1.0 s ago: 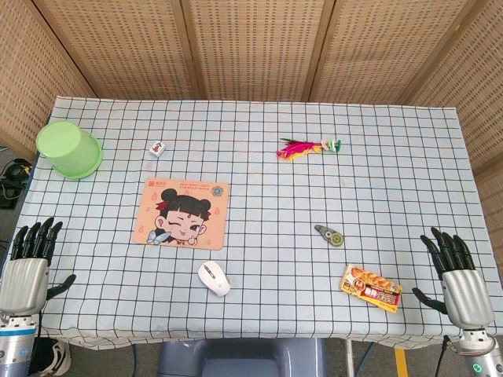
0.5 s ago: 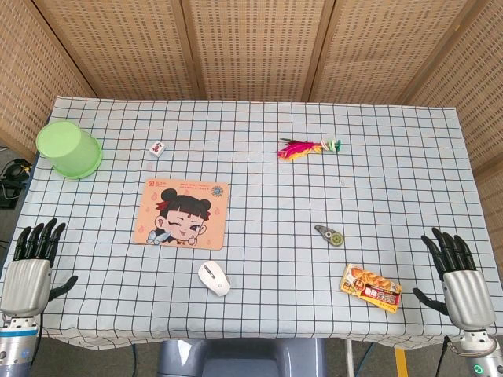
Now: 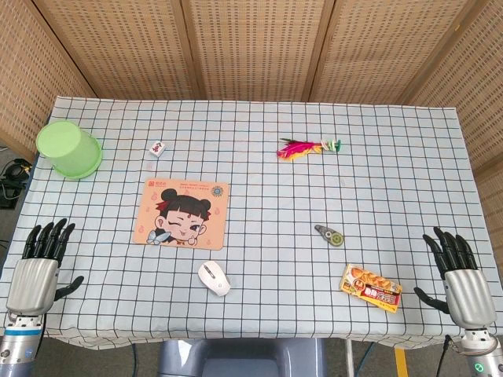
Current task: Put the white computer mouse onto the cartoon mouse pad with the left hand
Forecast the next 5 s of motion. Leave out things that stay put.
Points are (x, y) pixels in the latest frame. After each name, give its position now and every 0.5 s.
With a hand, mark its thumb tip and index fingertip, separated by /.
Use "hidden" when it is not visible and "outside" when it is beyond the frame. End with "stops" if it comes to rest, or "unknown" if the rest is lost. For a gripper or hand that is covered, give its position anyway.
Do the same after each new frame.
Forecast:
white computer mouse: (214, 278) (214, 278) (214, 278) (214, 278) (214, 278) (214, 277) (204, 259) (181, 225) (182, 221) (177, 225) (172, 222)
left robot hand: (83, 278)/(74, 225) (133, 277)/(149, 235) (171, 280)/(198, 246) (192, 286)/(222, 257) (201, 288)/(230, 262) (204, 288)/(229, 265) (195, 270)/(219, 251) (171, 238)/(197, 219) (171, 232)/(200, 217) (165, 236)/(196, 223) (160, 233)/(191, 221)
right robot hand: (415, 289)/(424, 236) (424, 284)/(437, 230) (432, 280)/(449, 227) (439, 278)/(460, 225) (443, 277)/(466, 224) (445, 277)/(469, 223) (449, 276)/(473, 222) (453, 273)/(478, 221) stops

